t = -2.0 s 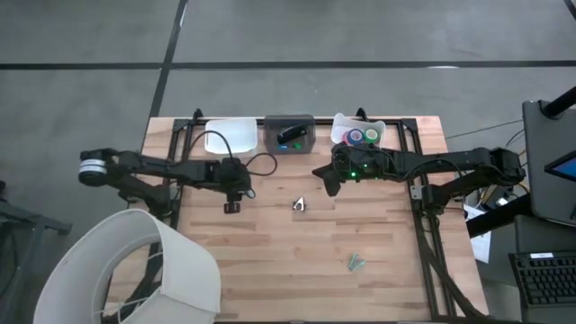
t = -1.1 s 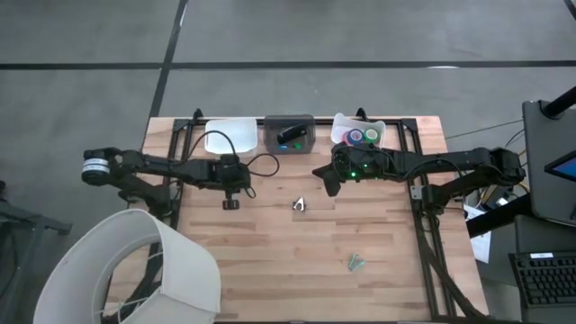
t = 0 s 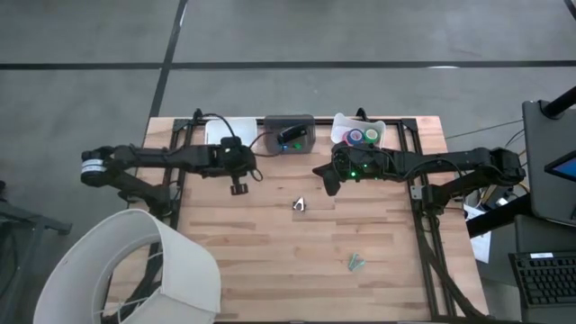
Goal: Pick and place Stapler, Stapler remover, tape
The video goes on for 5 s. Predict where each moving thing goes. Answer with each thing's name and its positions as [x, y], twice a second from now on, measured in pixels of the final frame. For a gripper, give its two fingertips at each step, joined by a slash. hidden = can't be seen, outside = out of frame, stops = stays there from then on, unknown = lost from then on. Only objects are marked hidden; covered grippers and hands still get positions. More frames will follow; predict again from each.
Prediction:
robot's left gripper: [248, 165]/[248, 165] [241, 138]/[241, 138] [236, 136]/[236, 136] [229, 135]/[230, 136] [246, 143]/[248, 146] [268, 163]/[270, 165] [280, 176]/[285, 181] [289, 192]/[295, 196] [293, 196]/[298, 201] stops

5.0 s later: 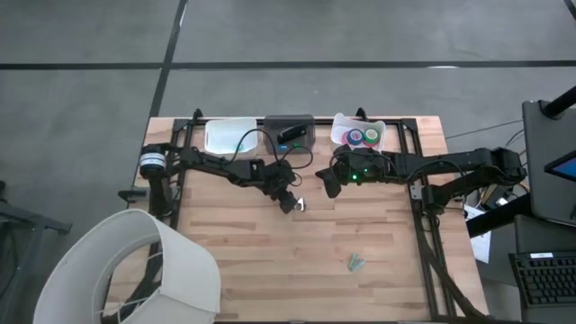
white and silver staple remover: [299, 204] [299, 207] [291, 195] [267, 153] [229, 148] hidden hidden hidden hidden hidden hidden
green and silver staple remover: [356, 263] [356, 263] [356, 263] [356, 263] [356, 263] [356, 263] [356, 263] [355, 263] [354, 261] [347, 244] [320, 195]
robot's left gripper: [294, 198]/[297, 202] [296, 203]/[297, 204] [296, 201]/[296, 201] [266, 148]/[266, 148] [229, 132]/[230, 132] [222, 133]/[223, 133] [248, 144]/[249, 145] [262, 153]/[262, 154] [262, 155]/[263, 156] [263, 156]/[263, 157] [272, 172]/[272, 173]
robot's right gripper: [316, 174]/[316, 174] [316, 174]/[316, 174] [316, 175]/[316, 175] [316, 175]/[316, 175] [316, 175]/[316, 175] [324, 212]/[324, 212] [348, 246]/[348, 246] [355, 258]/[353, 252] [353, 261]/[352, 258] [351, 246]/[351, 246] [328, 193]/[328, 193]

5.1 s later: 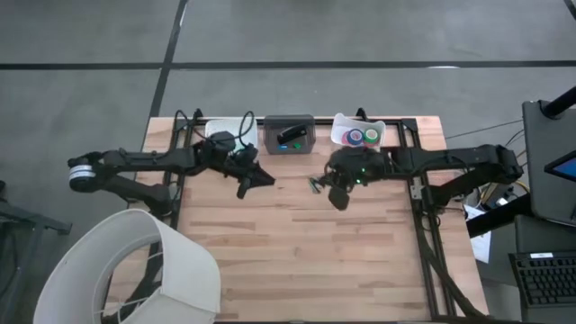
green and silver staple remover: [315, 185] [302, 182] [290, 178] [277, 171] [260, 147] [247, 131] [247, 138] stops
robot's left gripper: [273, 176]/[273, 179] [283, 177]/[282, 183] [284, 177]/[283, 182] [283, 179]/[283, 179] [281, 166]/[281, 166] [250, 135]/[251, 136] [244, 141]/[246, 141] [250, 141]/[253, 142] [253, 155]/[253, 155] [231, 168]/[231, 169] [221, 172]/[221, 173]
robot's right gripper: [322, 184]/[322, 184] [294, 172]/[294, 172] [288, 172]/[288, 172] [285, 170]/[285, 170] [285, 160]/[287, 156] [285, 158]/[289, 152] [285, 158]/[288, 153] [289, 157]/[291, 155] [284, 172]/[284, 172] [308, 177]/[308, 177] [323, 177]/[323, 177]

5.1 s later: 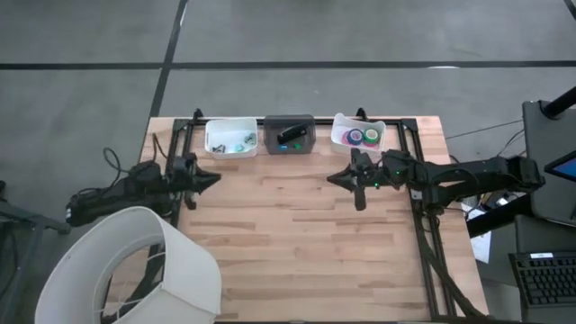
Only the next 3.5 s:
robot's right gripper: [326, 179]/[326, 179] [336, 187]/[336, 187] [356, 185]/[356, 185] [364, 184]/[364, 184] stops

